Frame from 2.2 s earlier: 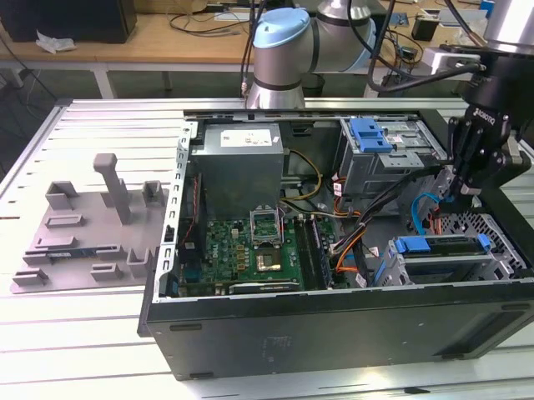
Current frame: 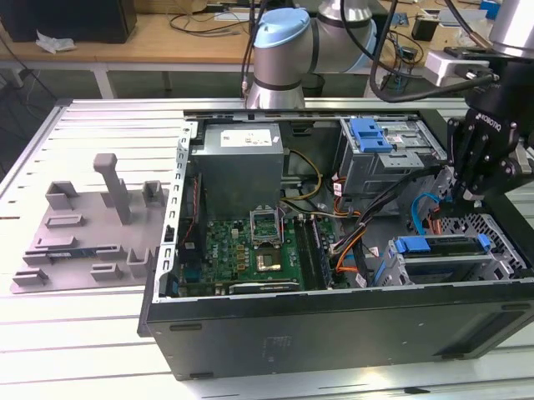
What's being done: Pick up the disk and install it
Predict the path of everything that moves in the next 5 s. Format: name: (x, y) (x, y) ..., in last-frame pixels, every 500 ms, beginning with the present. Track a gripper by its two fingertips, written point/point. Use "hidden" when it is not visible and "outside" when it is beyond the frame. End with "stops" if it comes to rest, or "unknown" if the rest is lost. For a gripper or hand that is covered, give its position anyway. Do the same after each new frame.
power cable with black connector: (438, 219) (439, 221) (440, 223) (441, 224) (442, 225) stops
gripper: (458, 207)/(461, 211) (459, 209)/(462, 213) (460, 212)/(463, 216) (463, 217)/(466, 221) (465, 221)/(468, 225) (465, 222)/(468, 227) stops

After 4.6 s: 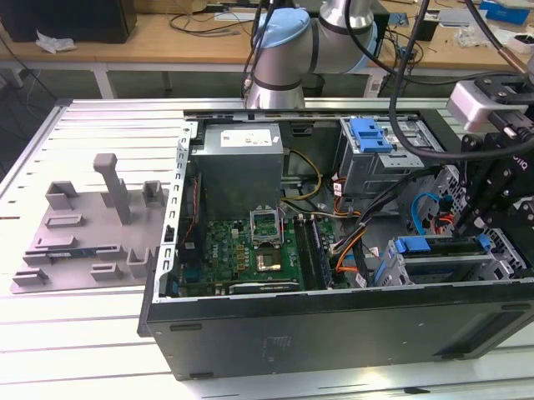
gripper: (466, 226)/(469, 230) (465, 227)/(468, 231) (465, 227)/(468, 232) (464, 228)/(467, 233) (463, 229)/(466, 234) (463, 230)/(466, 235) (462, 231)/(465, 236) (461, 233)/(464, 237) (460, 233)/(463, 238) (463, 221)/(472, 235) (469, 212)/(478, 226)

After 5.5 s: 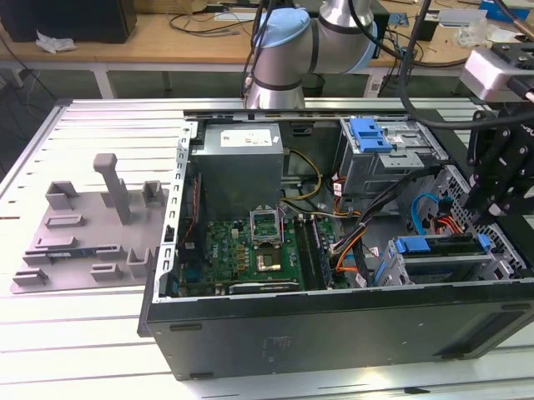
gripper: (473, 205)/(483, 219) (473, 204)/(483, 218) (473, 204)/(482, 218) (473, 204)/(482, 218) (472, 202)/(481, 215) (468, 197)/(479, 209) (463, 188)/(474, 200) (461, 188)/(472, 200) (459, 189)/(470, 200) (456, 191)/(465, 203) (453, 194)/(463, 206)

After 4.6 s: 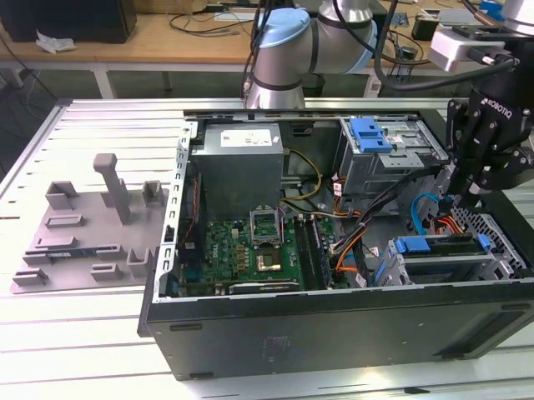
gripper: (455, 192)/(465, 203) (452, 195)/(462, 206) (448, 196)/(457, 207) (443, 195)/(453, 205) (443, 197)/(453, 207) (441, 196)/(451, 206) (440, 196)/(449, 205) (441, 197)/(451, 206) (443, 199)/(449, 205) stops

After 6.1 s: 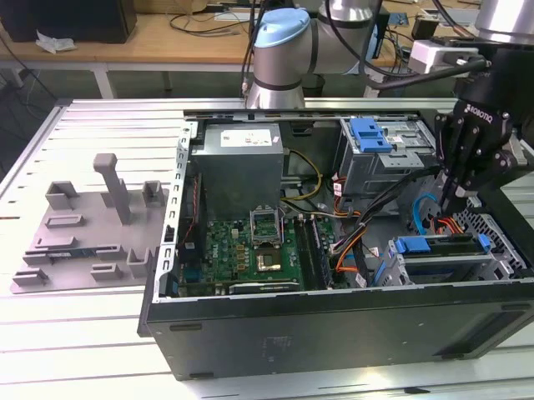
gripper: (450, 205)/(453, 208) (451, 208)/(454, 211) (453, 211)/(455, 215) (453, 215)/(456, 219) (453, 217)/(456, 221) (452, 219)/(455, 223) stops

